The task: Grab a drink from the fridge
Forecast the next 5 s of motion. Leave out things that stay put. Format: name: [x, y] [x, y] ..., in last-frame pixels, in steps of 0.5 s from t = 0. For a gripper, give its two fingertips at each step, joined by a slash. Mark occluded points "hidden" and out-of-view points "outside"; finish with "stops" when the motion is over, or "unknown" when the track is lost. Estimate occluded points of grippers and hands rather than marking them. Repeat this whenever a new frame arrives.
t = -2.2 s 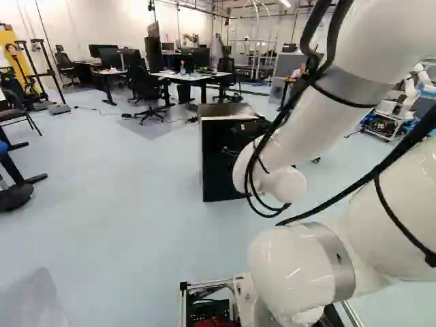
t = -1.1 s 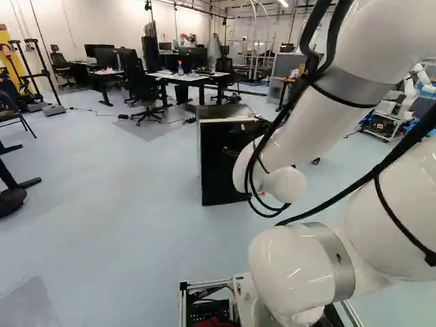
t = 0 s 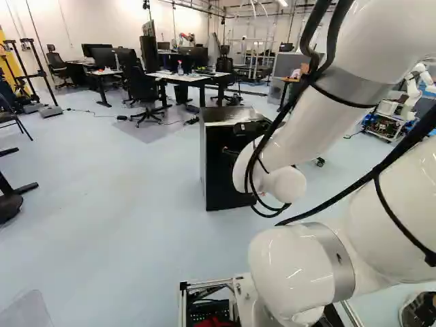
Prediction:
robot's right gripper: [225, 149]/[255, 148] [225, 149]/[255, 148] [225, 149]/[255, 148] [225, 149]/[255, 148] [219, 145]/[248, 144] [214, 137]/[242, 137] [208, 133]/[236, 134] [203, 128]/[230, 131] [200, 126]/[227, 130] [197, 125]/[224, 131] [195, 126]/[221, 135]

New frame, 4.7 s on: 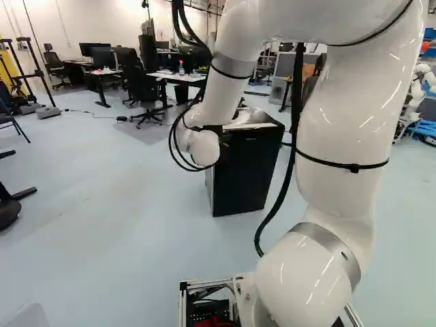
robot's right gripper: [196, 125]/[223, 132] [195, 127]/[220, 136] [196, 131]/[220, 142] [200, 135]/[221, 146] [204, 135]/[224, 147] [206, 133]/[225, 145] [208, 132]/[227, 144] [210, 134]/[228, 147] [209, 136]/[229, 145] stops

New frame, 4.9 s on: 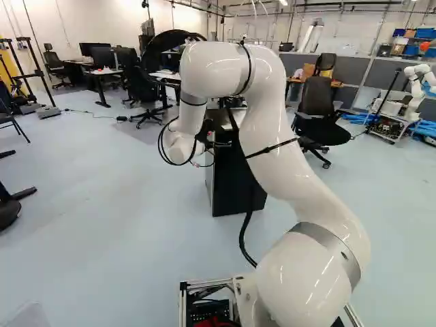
black mini fridge door: [244, 170] [244, 170] [244, 170] [244, 171] [245, 172] [246, 174] [247, 177] stops
robot's right gripper: [210, 134]/[230, 143] [213, 133]/[232, 142] [213, 132]/[233, 141] [216, 132]/[235, 142] [218, 134]/[237, 143] [219, 138]/[240, 147] [220, 143]/[242, 152] [222, 144]/[244, 154] [224, 144]/[245, 154] [226, 145]/[246, 156] [229, 145]/[249, 157]

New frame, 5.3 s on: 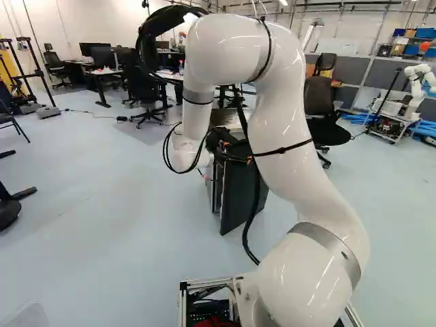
black mini fridge door: [249, 181] [250, 184] [254, 188] [259, 191] [266, 194] [275, 196] [282, 195] [290, 195] [296, 194] [301, 192] [305, 190]
robot's right gripper: [231, 146]/[251, 158] [237, 149]/[257, 163] [244, 154]/[265, 168] [255, 158]/[275, 174] [267, 162]/[286, 181] [281, 166]/[297, 187] [293, 166]/[305, 188] [305, 165]/[312, 188] [317, 164]/[321, 186] [328, 161]/[329, 182] [335, 160]/[334, 181]

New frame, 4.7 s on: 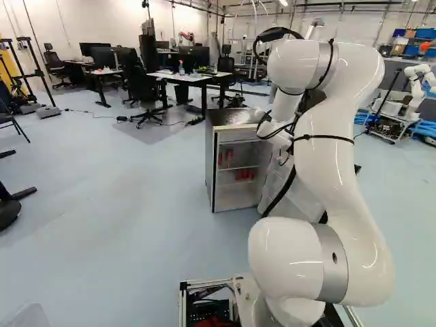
robot's right gripper: [331, 160]/[331, 182] [334, 159]/[334, 181] [330, 152]/[338, 174] [319, 146]/[337, 165] [304, 141]/[328, 156] [285, 139]/[312, 150] [268, 138]/[295, 144] [254, 139]/[280, 141] [241, 145]/[266, 144] [239, 153]/[261, 150] [238, 157]/[259, 153]

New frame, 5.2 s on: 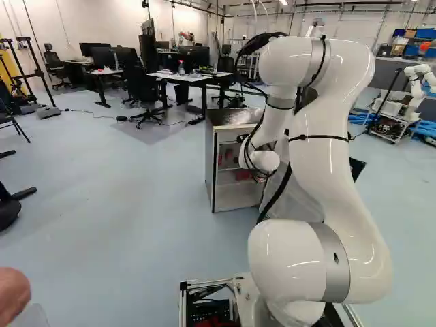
robot's right gripper: [237, 159]/[258, 155] [234, 164]/[254, 159] [232, 167]/[253, 167] [231, 171]/[251, 171] [228, 172]/[247, 171] [225, 170]/[243, 168] [224, 166]/[241, 163] [225, 162]/[242, 159] [225, 160]/[241, 157] stops

